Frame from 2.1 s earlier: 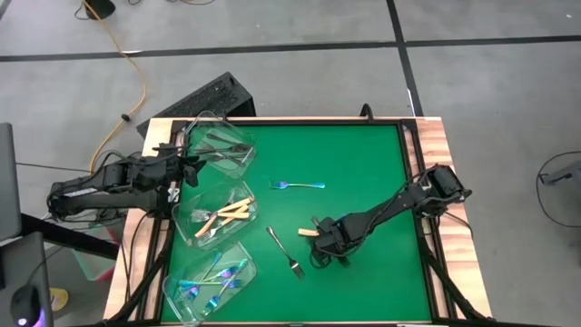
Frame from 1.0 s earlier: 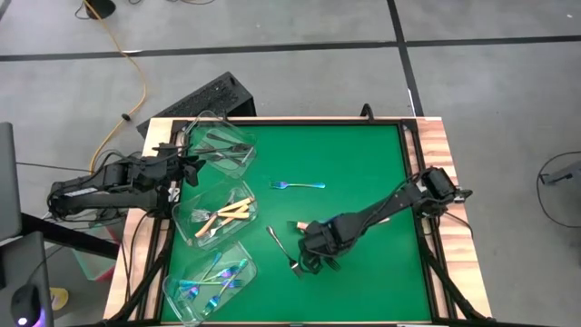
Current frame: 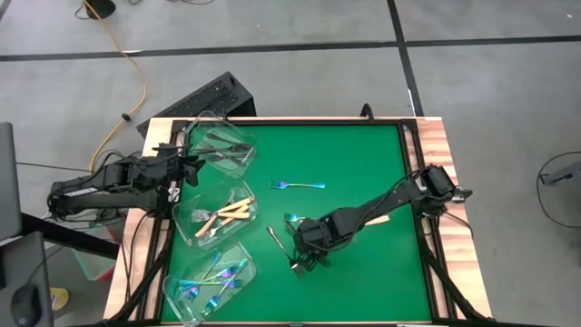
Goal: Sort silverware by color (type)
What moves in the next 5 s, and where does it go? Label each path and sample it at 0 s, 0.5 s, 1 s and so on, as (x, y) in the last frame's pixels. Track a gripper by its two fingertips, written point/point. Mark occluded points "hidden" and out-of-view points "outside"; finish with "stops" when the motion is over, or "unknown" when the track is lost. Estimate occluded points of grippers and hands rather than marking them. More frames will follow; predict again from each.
black metal fork: (303, 243) (281, 204) (262, 143) (248, 90) (228, 101) (219, 118) (221, 135) (221, 142) (222, 142) (221, 148) (220, 154)
robot's left gripper: (198, 158)/(204, 161) (198, 158)/(204, 161) (199, 159)/(205, 162) (193, 152)/(200, 154) (191, 150)/(199, 152) stops
robot's right gripper: (312, 252)/(312, 251) (287, 216)/(287, 216) (262, 156)/(262, 155) (249, 102)/(250, 101) (222, 108)/(223, 108) (222, 131)/(222, 131) (226, 149)/(226, 148) stops

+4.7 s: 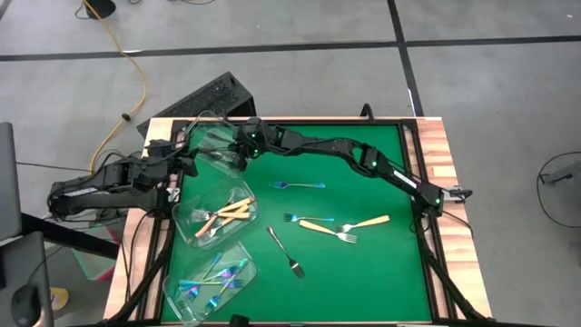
robot's right gripper: (228, 149)/(229, 147) (226, 144)/(227, 141) (239, 116)/(241, 113) (291, 128)/(293, 125) (332, 151)/(334, 147) (371, 187)/(374, 184) (374, 224)/(378, 218) (368, 230)/(369, 218) (363, 230)/(361, 218) (362, 231)/(361, 221) (362, 227)/(362, 224)

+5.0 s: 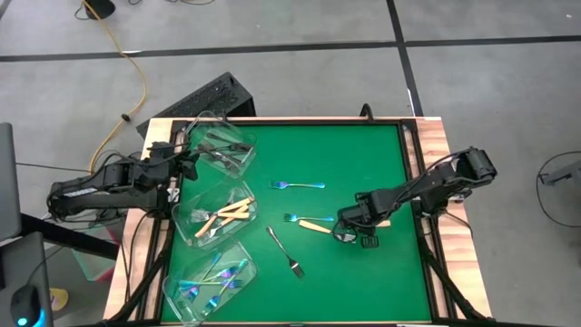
wooden-handled fork: (363, 225) (364, 225) (345, 218) (332, 211) (320, 192) (297, 179) (257, 188) (231, 201) (228, 209) stops
robot's right gripper: (362, 227)/(362, 224) (361, 226)/(361, 224) (344, 218)/(345, 216) (325, 210)/(326, 208) (312, 190)/(313, 188) (293, 169)/(294, 167) (244, 183)/(245, 180) (218, 197)/(218, 195) (217, 211)/(217, 208) (222, 211)/(222, 209) (225, 206)/(224, 204)

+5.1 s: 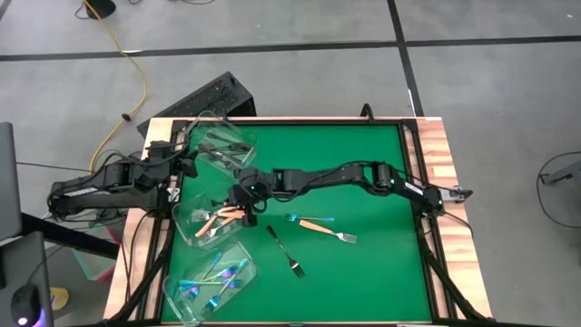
robot's right gripper: (225, 206)/(224, 204) (225, 206)/(224, 203) (225, 208)/(225, 205) (226, 208)/(226, 206) (226, 207)/(226, 203) (226, 208)/(225, 202) (224, 207)/(223, 198) (227, 187)/(227, 177) (270, 157)/(270, 148) (303, 162)/(304, 155) (309, 167)/(310, 160)

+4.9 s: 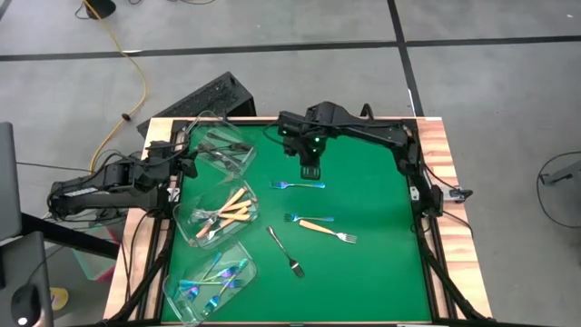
robot's left gripper: (189, 150)/(196, 152) (188, 151)/(196, 152) (188, 151)/(196, 153) (188, 152)/(195, 153) (188, 152)/(195, 153) (188, 152)/(195, 153) (191, 156)/(198, 158) (194, 160)/(201, 163) stops
robot's right gripper: (307, 165)/(308, 158) (330, 180)/(331, 173) (315, 200)/(317, 194) (310, 221)/(310, 210) (305, 225)/(305, 213) (293, 194)/(295, 182) (294, 190)/(296, 179) (293, 186)/(295, 175) (287, 190)/(289, 179) (291, 191)/(293, 182) (294, 187)/(295, 185)

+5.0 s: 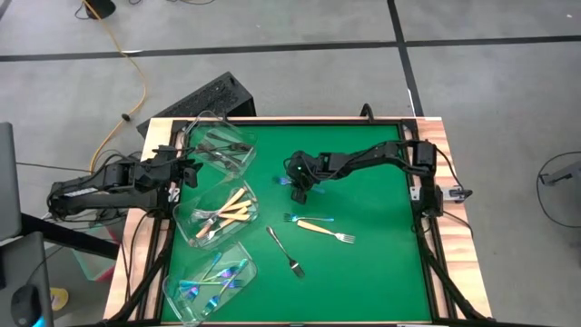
iridescent fork: (299, 185) (288, 186) (277, 187) (269, 193) (263, 206) (221, 243) (209, 268) (208, 275) stops
robot's right gripper: (294, 187)/(295, 185) (291, 183)/(292, 183) (271, 177)/(271, 177) (261, 193)/(261, 192) (253, 207)/(253, 206) (216, 245)/(216, 244) (198, 279)/(198, 278) (206, 276)/(206, 275) (212, 277)/(212, 277) stops

